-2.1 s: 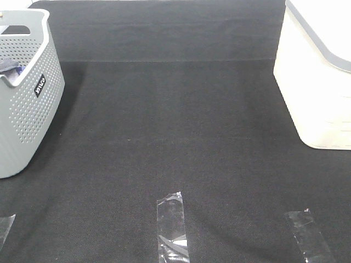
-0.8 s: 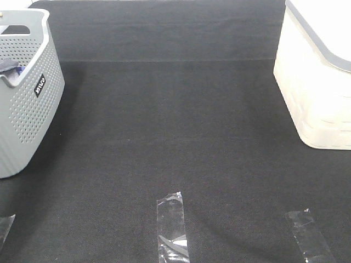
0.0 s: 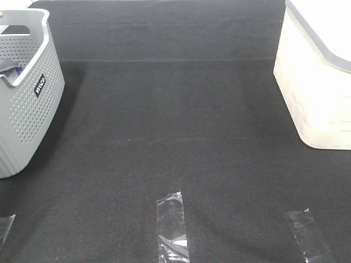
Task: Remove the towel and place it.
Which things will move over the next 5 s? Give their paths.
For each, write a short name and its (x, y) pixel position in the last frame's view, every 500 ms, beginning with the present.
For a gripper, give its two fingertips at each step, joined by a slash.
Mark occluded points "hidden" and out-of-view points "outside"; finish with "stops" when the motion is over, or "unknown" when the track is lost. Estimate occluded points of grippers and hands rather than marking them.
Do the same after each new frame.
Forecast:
grey-purple towel: (7, 68) (7, 68) (7, 68) (7, 68) (7, 66) (9, 56) (19, 35) (99, 40) (120, 49) (127, 55) (129, 60)
right gripper: outside outside outside outside outside outside outside outside (285, 82)/(285, 94) (259, 88)/(257, 98) (215, 97)/(212, 105)

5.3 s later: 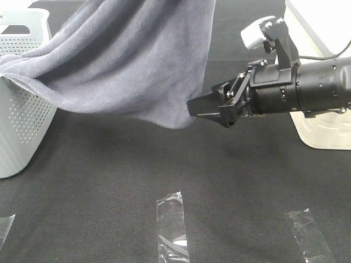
grey-purple towel: (131, 62) (131, 62) (131, 61) (136, 62) (142, 64) (154, 64) (169, 62) (193, 57) (190, 56) (184, 54) (193, 32)
right gripper: (192, 102)/(188, 108) (193, 97)/(187, 105) (193, 93)/(186, 103) (205, 92)/(202, 101) (216, 91)/(217, 98) outside outside outside outside outside outside

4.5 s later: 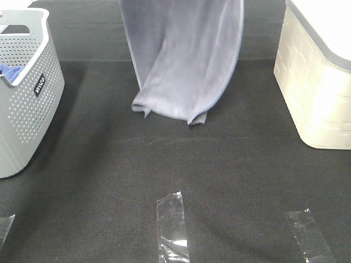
grey-purple towel: (183, 54) (193, 31) (178, 42) (186, 45) (192, 59) (191, 90) (183, 136) (182, 174) (182, 188) (172, 185) (168, 184)
left gripper: outside outside outside outside outside (94, 82)/(98, 82) (66, 163)/(71, 162) (35, 237)/(40, 236) outside outside outside
right gripper: outside outside outside outside outside (283, 81)/(287, 82) (304, 157)/(309, 160) (318, 223)/(322, 227) (326, 256)/(330, 258) outside outside

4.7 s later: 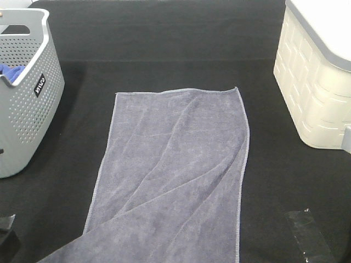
left gripper: outside outside outside (11, 167)/(58, 166) (44, 109)/(79, 110) (81, 74)/(113, 76) (96, 69)/(126, 71) (107, 73)/(134, 74) (112, 78)/(137, 78) (110, 83)/(135, 84) (109, 90)/(133, 92)
right gripper: outside outside outside (326, 177)/(350, 189) (290, 121)/(335, 121) (258, 57)/(293, 58) (236, 55)/(263, 56) (233, 78)/(253, 76) (232, 91)/(247, 89) (234, 95)/(241, 94) (234, 97)/(237, 96)

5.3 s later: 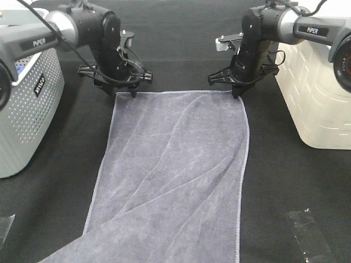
grey-purple towel: (168, 184) (168, 184) (162, 177) (157, 169) (158, 159) (159, 159) (159, 161) stops
left gripper: (111, 95)/(134, 97) (123, 99)/(128, 100) (119, 80)/(122, 81) (114, 57)/(117, 58) (114, 44)/(117, 44) (113, 46)/(117, 46) (111, 48)/(116, 47) (109, 49)/(118, 49) (98, 53)/(118, 52) (84, 51)/(118, 49) (74, 48)/(117, 46)
right gripper: (234, 97)/(237, 96) (235, 97)/(237, 96) (233, 82)/(236, 81) (229, 61)/(233, 60) (227, 45)/(230, 45) (225, 49)/(229, 48) (228, 58)/(232, 58) (229, 64)/(234, 64) (228, 63)/(240, 61) (228, 63)/(251, 59) (228, 70)/(261, 65)

